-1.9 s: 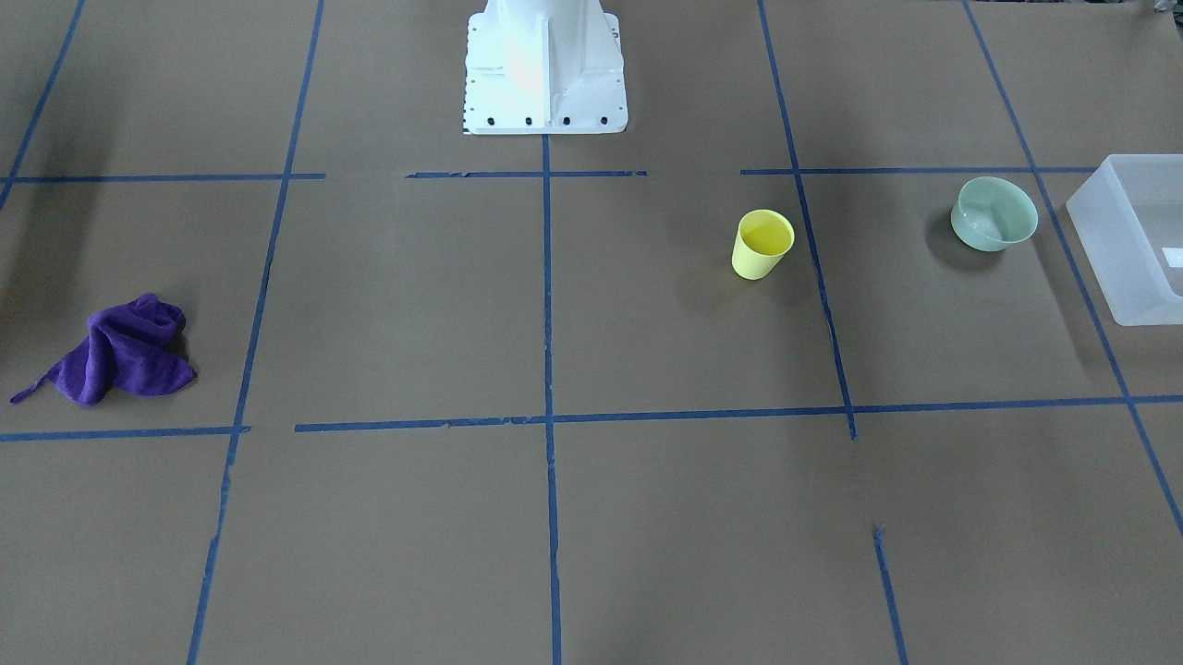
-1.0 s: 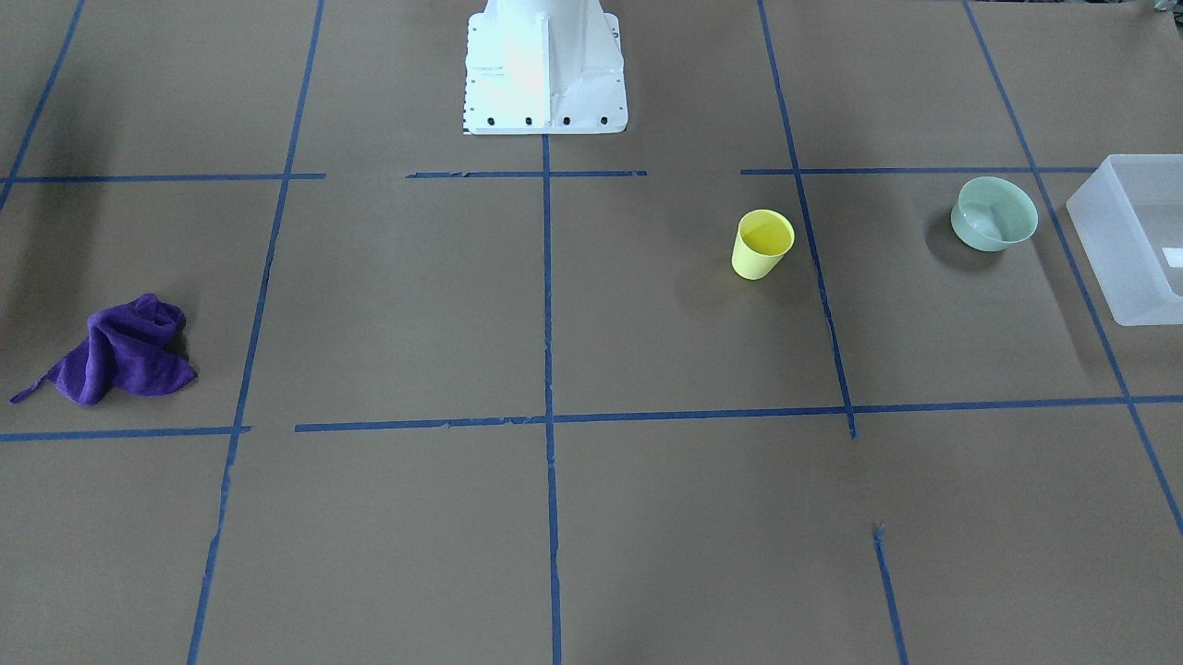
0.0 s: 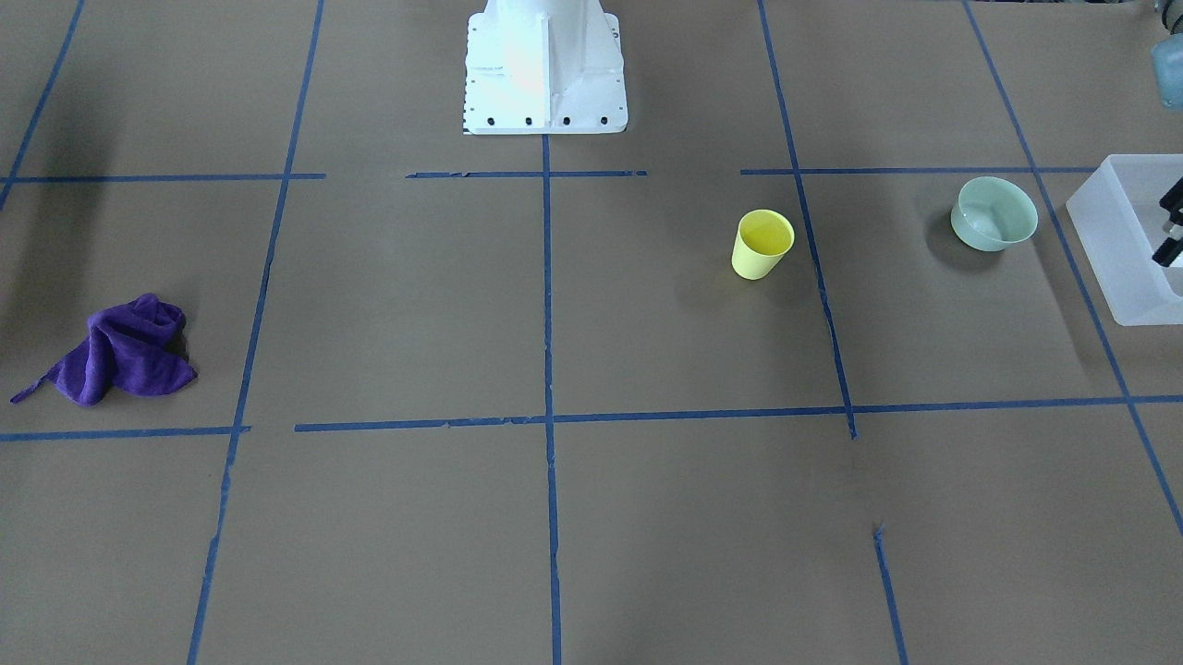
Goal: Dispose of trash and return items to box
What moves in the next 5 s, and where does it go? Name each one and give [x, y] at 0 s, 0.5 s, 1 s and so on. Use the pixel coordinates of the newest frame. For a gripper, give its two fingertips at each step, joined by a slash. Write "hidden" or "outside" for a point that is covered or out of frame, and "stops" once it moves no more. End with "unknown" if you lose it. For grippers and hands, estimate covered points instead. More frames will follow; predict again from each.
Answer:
yellow cup: [762, 244] [762, 244] [762, 244] [762, 244] [762, 244] [761, 244] [825, 242] [947, 239] [1029, 236] [1087, 232] [1146, 229]
robot's left gripper: outside/[1157, 267] [1047, 293]/[972, 266] [912, 273]/[856, 261] [844, 262]/[810, 261] [817, 249]/[786, 246] [801, 243]/[775, 241] [792, 242]/[791, 242] [928, 243]/[926, 242] outside outside outside

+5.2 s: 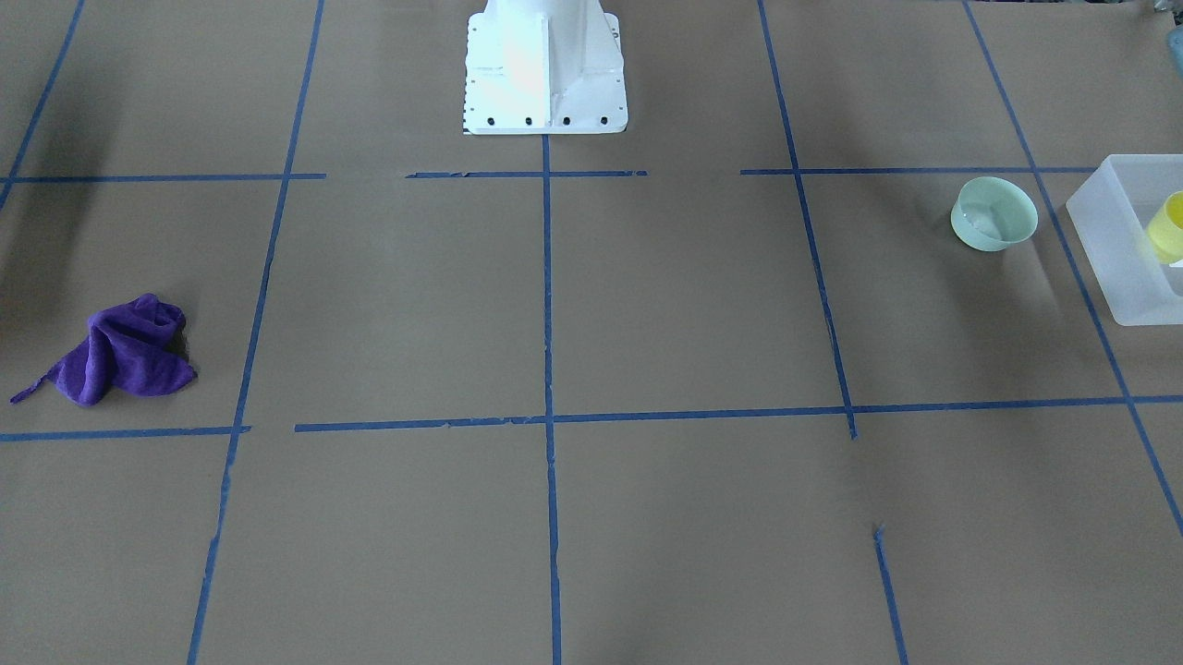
purple cloth: [122, 351] [122, 351] [122, 351] [122, 351] [122, 351] [122, 351] [122, 351] [122, 351] [69, 345] [26, 340] hidden
robot's left gripper: outside outside/[1181, 226] [1178, 226]/[1174, 225] outside/[1156, 213] outside/[1168, 227] outside outside outside outside outside outside/[1168, 238]
robot's right gripper: outside outside outside outside outside [58, 276]/outside [122, 311]/[47, 330] [149, 325]/[87, 341] [89, 342]/[81, 345] outside outside

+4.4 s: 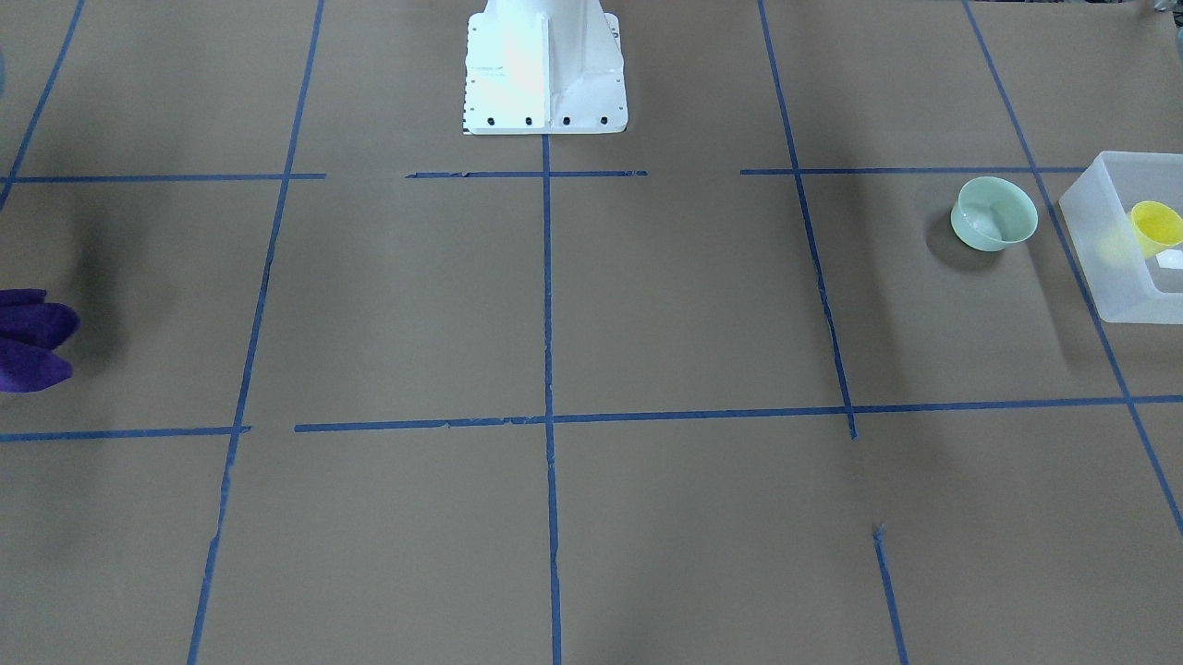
robot's left gripper: outside outside/[1178, 236] outside/[1142, 253] outside/[1108, 256] [1127, 244]/[1064, 232] [1092, 247]/[1040, 237] [1059, 242]/[1013, 230] [1036, 240]/[999, 229] [1006, 230]/[1004, 230] [1054, 210]/[1052, 210] outside

